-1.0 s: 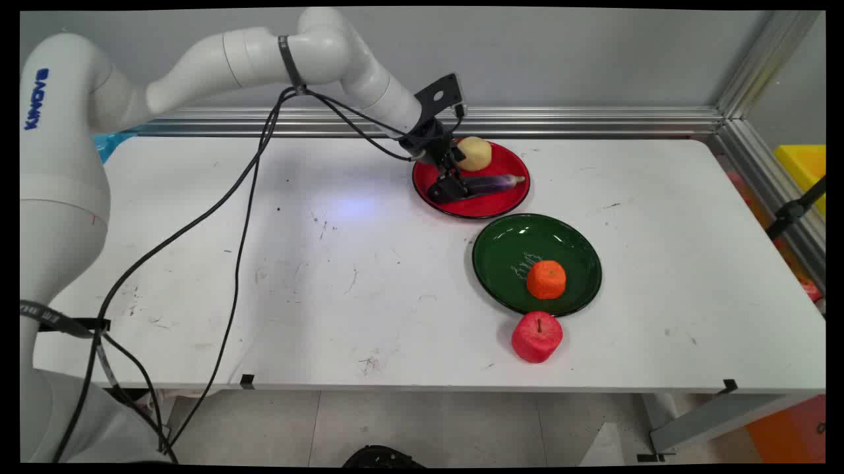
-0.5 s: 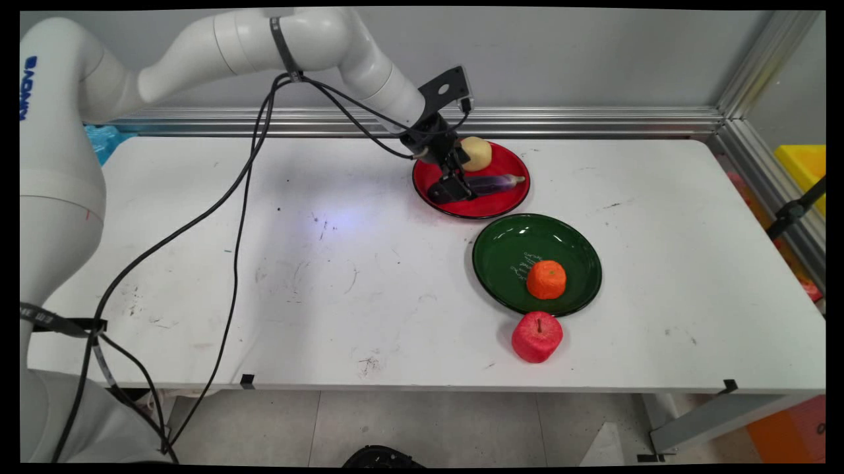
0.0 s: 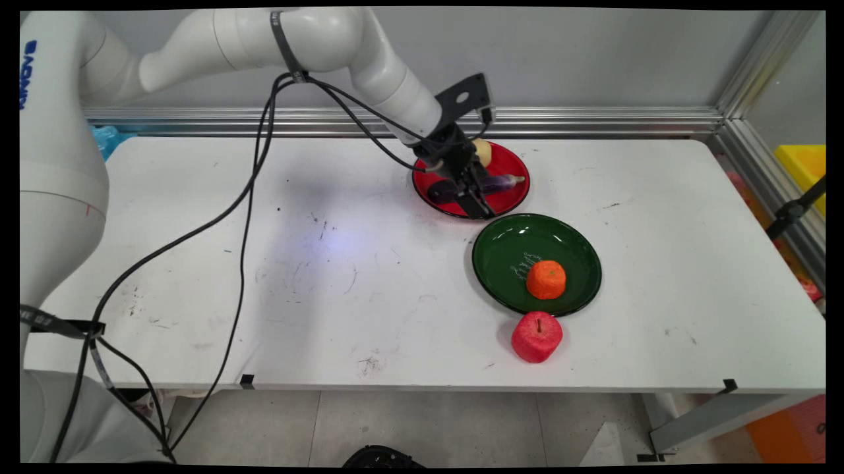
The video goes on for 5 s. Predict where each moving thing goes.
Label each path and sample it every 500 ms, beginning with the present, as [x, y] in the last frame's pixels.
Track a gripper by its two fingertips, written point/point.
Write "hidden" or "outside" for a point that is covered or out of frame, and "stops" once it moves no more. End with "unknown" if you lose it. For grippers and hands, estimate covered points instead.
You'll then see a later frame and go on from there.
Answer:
orange tangerine: [546, 279] [546, 279] [546, 279] [546, 279] [546, 279] [546, 278] [546, 258] [546, 238] [529, 210] [507, 192] [494, 189]
black robot gripper: [492, 216]/[487, 182] [512, 244]/[510, 215] [533, 273]/[534, 248] [539, 280]/[537, 253] [545, 287]/[539, 259] [551, 292]/[542, 263] [551, 270]/[543, 244] [550, 247]/[543, 225] [533, 217]/[527, 196] [512, 198]/[506, 178] [500, 196]/[493, 176]

